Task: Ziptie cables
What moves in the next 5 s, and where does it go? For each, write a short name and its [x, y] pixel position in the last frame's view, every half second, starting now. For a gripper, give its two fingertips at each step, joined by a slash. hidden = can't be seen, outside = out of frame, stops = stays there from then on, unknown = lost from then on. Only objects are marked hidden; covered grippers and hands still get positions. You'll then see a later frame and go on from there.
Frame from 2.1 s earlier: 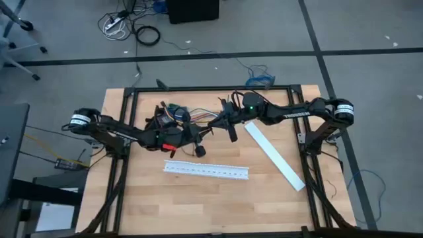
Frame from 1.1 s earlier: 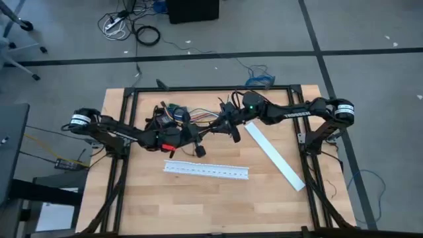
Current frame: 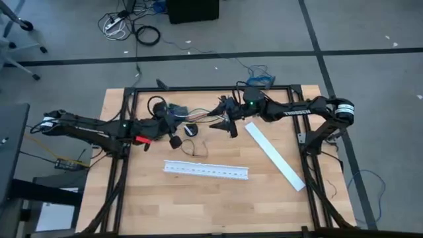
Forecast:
black zip tie: [204, 149] [204, 152] [204, 154] [204, 155] [203, 154] [199, 151] [200, 146] [201, 150] [203, 157] [211, 156] [213, 146]
thin looped black zip tie: [190, 149] [190, 149] [190, 149] [190, 149] [189, 149] [183, 146] [181, 145] [181, 145] [181, 145] [181, 145] hidden
left gripper: [181, 122]/[178, 128] [181, 122]/[177, 128] [180, 122]/[176, 129] [180, 122]/[176, 129] [180, 122]/[176, 129] [182, 122]/[178, 129] [186, 132]/[184, 136] [192, 139]/[192, 141] [197, 142]/[196, 146] [205, 149]/[203, 152] [207, 147]/[203, 153]
right gripper: [207, 115]/[209, 127] [205, 124]/[206, 135] [204, 133]/[204, 143] [202, 140]/[202, 149] [204, 144]/[204, 149] [203, 142]/[203, 145] [205, 138]/[205, 139] [207, 141]/[208, 143] [206, 147]/[207, 149] [206, 147]/[207, 149] [213, 149]/[213, 151]

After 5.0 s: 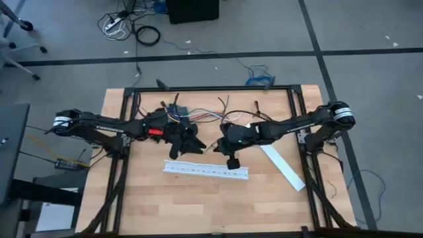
black zip tie: [213, 146] [212, 145] [212, 145] [212, 142] [210, 148] [213, 142] [217, 132] [211, 126] [206, 124] stops
left gripper: [207, 147]/[203, 153] [203, 147]/[198, 155] [202, 145]/[199, 154] [203, 144]/[199, 152] [203, 143]/[200, 152] [203, 138]/[201, 147] [204, 131]/[203, 141] [202, 124]/[202, 135] [200, 118]/[200, 130] stops
right gripper: [213, 149]/[213, 151] [213, 147]/[213, 149] [213, 146]/[213, 148] [213, 143]/[213, 145] [209, 147]/[210, 149] [212, 138]/[213, 140] [218, 125]/[218, 127] [212, 120]/[213, 122] [204, 118]/[205, 119] [202, 117]/[203, 118] [200, 116]/[201, 118]

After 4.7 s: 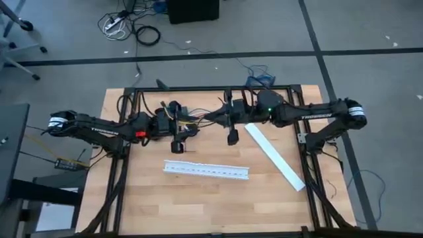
black zip tie: [206, 125] [204, 127] [204, 123] [205, 129] [207, 132] [207, 132] [207, 132] [207, 133] [198, 126] [188, 117] [177, 108]
left gripper: [200, 118]/[200, 130] [198, 120]/[198, 132] [201, 122]/[200, 135] [203, 121]/[202, 133] [204, 121]/[203, 133] [206, 123]/[205, 134] [209, 125]/[208, 136] [209, 127]/[209, 131] [202, 123]/[202, 125] [194, 118]/[194, 120] [186, 113]/[186, 115]
right gripper: [202, 116]/[203, 118] [199, 116]/[200, 118] [197, 109]/[197, 111] [198, 114]/[198, 115] [199, 117]/[199, 118] [199, 117]/[199, 119] [198, 118]/[198, 120] [198, 117]/[198, 119] [199, 114]/[199, 120] [201, 111]/[200, 121] [203, 107]/[201, 122]

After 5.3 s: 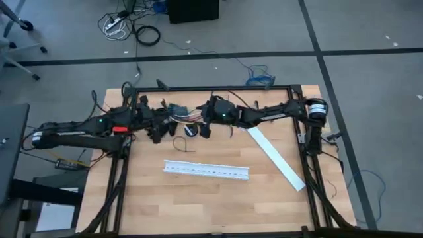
black zip tie: [165, 109] [166, 109] [164, 106] [164, 105] [163, 104] [151, 107] [149, 108] [154, 111] [166, 133] [173, 140] [179, 143]
bundle of multicolored cables: [200, 116] [200, 116] [200, 116] [199, 115] [198, 114] [210, 110] [236, 98] [268, 94] [225, 135] [216, 142] [215, 142]
left gripper: [172, 113]/[172, 115] [172, 112]/[172, 114] [171, 110]/[171, 112] [170, 109]/[170, 111] [169, 108]/[169, 110] [159, 111]/[159, 113] [156, 112]/[156, 114] [160, 114]/[160, 116] [170, 127]/[170, 129] [178, 132]/[177, 134] [184, 136]/[184, 138]
right gripper: [196, 108]/[194, 121] [173, 108]/[172, 119] [172, 111]/[172, 118] [173, 111]/[173, 116] [175, 112]/[175, 114] [200, 106]/[200, 108] [235, 93]/[235, 95] [258, 94]/[258, 96] [215, 133]/[216, 135] [205, 138]/[206, 140] [203, 134]/[204, 136]

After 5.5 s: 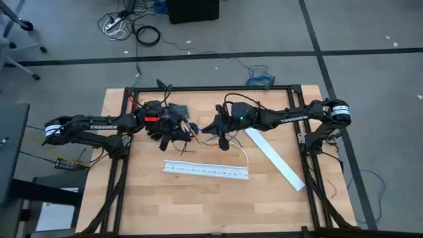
black zip tie: [184, 145] [183, 146] [182, 147] [179, 146] [176, 147] [173, 150] [173, 149] [173, 149] [173, 150] [173, 150] [174, 146]
left gripper: [191, 139]/[190, 141] [190, 139]/[189, 141] [189, 140]/[188, 142] [186, 141]/[185, 143] [183, 143]/[182, 145] stops
right gripper: [201, 130]/[202, 132] [198, 130]/[199, 132] [196, 131]/[197, 133] [196, 130]/[196, 137] [196, 132]/[198, 142] [194, 142]/[201, 149] [194, 141]/[200, 149] [192, 141]/[198, 151] [194, 132]/[197, 142] [195, 123]/[196, 134] [192, 131]/[193, 141]

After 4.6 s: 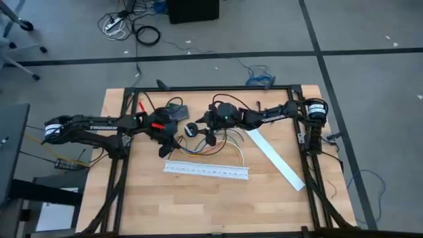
black zip tie: [172, 150] [174, 145] [176, 140] [178, 137] [179, 136] [180, 136] [180, 136] [180, 137] [179, 139] stops
left gripper: [181, 147]/[180, 148] [182, 143]/[181, 144] [183, 139]/[183, 140] [185, 136]/[184, 138] [187, 134]/[186, 136] [188, 134]/[187, 136] [188, 134]/[188, 136] [188, 135]/[187, 137] [185, 138]/[184, 139] [183, 138]/[181, 143] [182, 138]/[179, 145]
right gripper: [195, 122]/[196, 132] [192, 133]/[192, 144] [188, 145]/[189, 155] [187, 146]/[188, 157] [186, 141]/[188, 152] [184, 143]/[186, 151] [183, 143]/[185, 150] [182, 143]/[183, 146] [183, 142]/[184, 144] [186, 143]/[187, 145] [188, 143]/[189, 145]

